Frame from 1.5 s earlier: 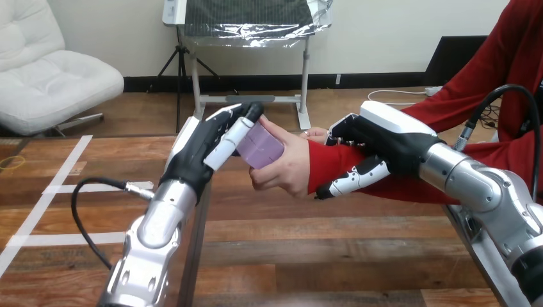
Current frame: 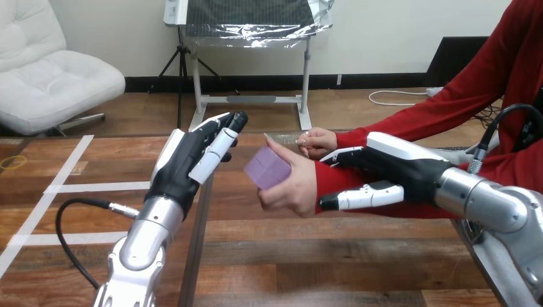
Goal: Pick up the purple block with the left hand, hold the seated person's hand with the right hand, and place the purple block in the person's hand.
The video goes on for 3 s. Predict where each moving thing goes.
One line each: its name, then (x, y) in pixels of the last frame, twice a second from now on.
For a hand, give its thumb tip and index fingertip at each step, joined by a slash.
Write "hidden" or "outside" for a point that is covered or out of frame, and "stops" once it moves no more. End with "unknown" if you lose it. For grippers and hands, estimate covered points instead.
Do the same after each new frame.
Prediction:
purple block: (268, 168) (285, 197) (305, 210) (323, 205) (330, 203) stops
left robot hand: (241, 117)/(234, 117) (234, 124)/(232, 126) (227, 131)/(233, 133) (227, 130)/(235, 130) (228, 129)/(236, 122) (226, 134)/(235, 113) (225, 138)/(235, 105)
right robot hand: (322, 203)/(322, 161) (329, 198)/(325, 157) (337, 187)/(327, 146) (352, 164)/(341, 121) (368, 151)/(349, 106) (380, 161)/(340, 110) (389, 168)/(333, 113)
human hand on the left: (267, 138)/(259, 193) (284, 168)/(277, 222) (308, 184)/(297, 235) (330, 179)/(311, 225) (338, 178)/(316, 221) stops

